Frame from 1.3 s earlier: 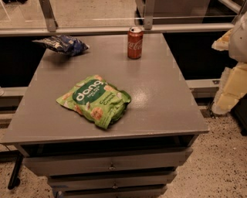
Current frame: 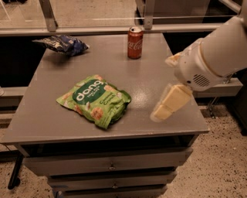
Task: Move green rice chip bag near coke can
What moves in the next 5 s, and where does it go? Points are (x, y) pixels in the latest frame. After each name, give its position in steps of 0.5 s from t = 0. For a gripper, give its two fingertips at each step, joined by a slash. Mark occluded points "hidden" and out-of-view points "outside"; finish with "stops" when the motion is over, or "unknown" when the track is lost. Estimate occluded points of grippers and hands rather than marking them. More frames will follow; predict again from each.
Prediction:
green rice chip bag: (95, 101) (95, 101) (95, 101) (95, 101) (95, 100) (97, 99) (106, 96) (116, 92) (128, 87) (142, 80) (156, 74)
robot gripper: (154, 118)/(166, 61) (129, 117)/(147, 65) (113, 121)/(135, 72) (103, 125)/(126, 79) (97, 123)/(118, 85) (98, 118)/(114, 89) (107, 112)/(119, 89) (115, 106)/(124, 89) (127, 99)/(135, 85) (140, 93)/(149, 79) (153, 86)/(162, 73)

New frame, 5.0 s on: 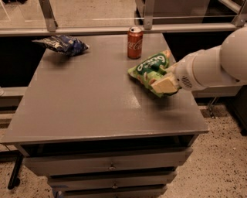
green rice chip bag: (156, 74) (167, 65) (169, 54) (162, 52) (156, 50) (154, 49) stops
robot gripper: (153, 86)/(162, 73) (163, 75)/(172, 63) (164, 63)/(173, 53) (158, 61)/(165, 51) (151, 58)/(158, 49) (149, 58)/(156, 49) (146, 59)/(156, 47) (140, 62)/(157, 43) (134, 66)/(159, 37) (143, 72)/(169, 40) (158, 79)/(184, 46)

